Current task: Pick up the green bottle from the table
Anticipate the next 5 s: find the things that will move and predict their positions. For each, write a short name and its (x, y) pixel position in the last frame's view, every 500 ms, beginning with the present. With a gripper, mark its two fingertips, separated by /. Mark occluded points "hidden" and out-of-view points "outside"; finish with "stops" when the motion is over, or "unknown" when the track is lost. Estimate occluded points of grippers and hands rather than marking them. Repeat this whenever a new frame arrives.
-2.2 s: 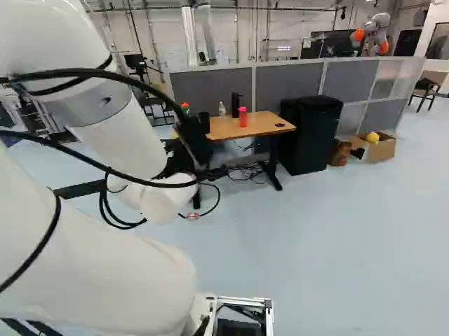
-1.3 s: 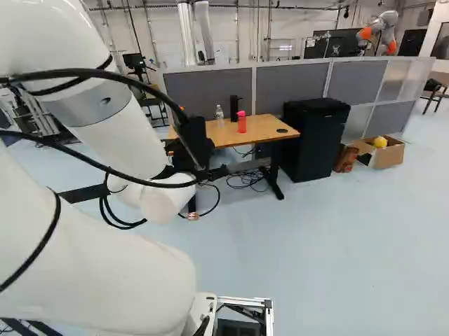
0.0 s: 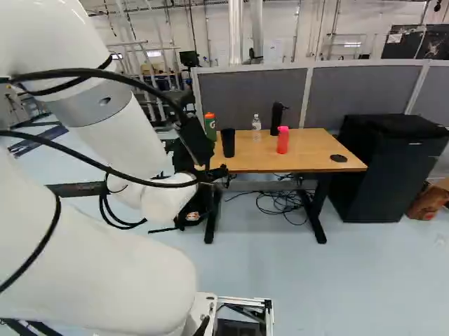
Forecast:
green bottle with orange cap: (210, 127) (229, 133) (232, 140) (232, 142) stops
black robot gripper: (194, 169)/(227, 170) (194, 169)/(227, 170) (194, 169)/(227, 170) (198, 160)/(228, 161) (201, 150)/(230, 151) (206, 141)/(232, 142) (213, 136)/(238, 137) (220, 133)/(244, 135) (225, 134)/(249, 135) stops

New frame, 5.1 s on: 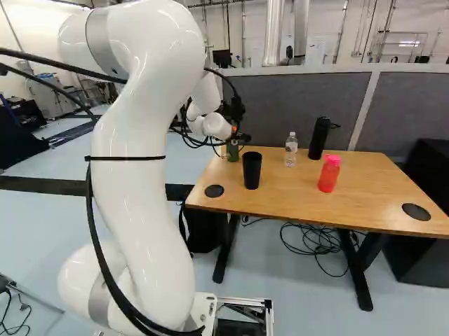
green bottle with orange cap: (232, 144) (232, 144) (231, 143) (229, 137) (226, 132) (222, 127) (219, 124) (218, 126) (216, 129) (215, 132) (213, 138)
black robot gripper: (227, 136)/(250, 138) (226, 138)/(245, 139) (224, 139)/(239, 140) (223, 134)/(238, 135) (219, 129)/(235, 130) (215, 125)/(232, 125) (211, 121)/(230, 122) (209, 124)/(228, 124) (207, 128)/(227, 128) (206, 131)/(226, 132) (204, 138)/(225, 139)

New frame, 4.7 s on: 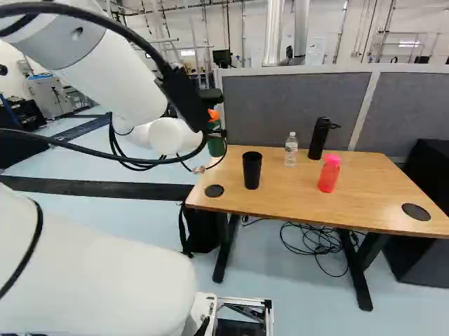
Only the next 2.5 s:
green bottle with orange cap: (215, 133) (213, 142) (211, 152) (209, 162) (208, 169) (208, 170)
black robot gripper: (206, 132)/(226, 133) (203, 142)/(224, 143) (201, 152)/(222, 152) (199, 161)/(220, 162) (197, 168)/(219, 169) (197, 169)/(219, 169)

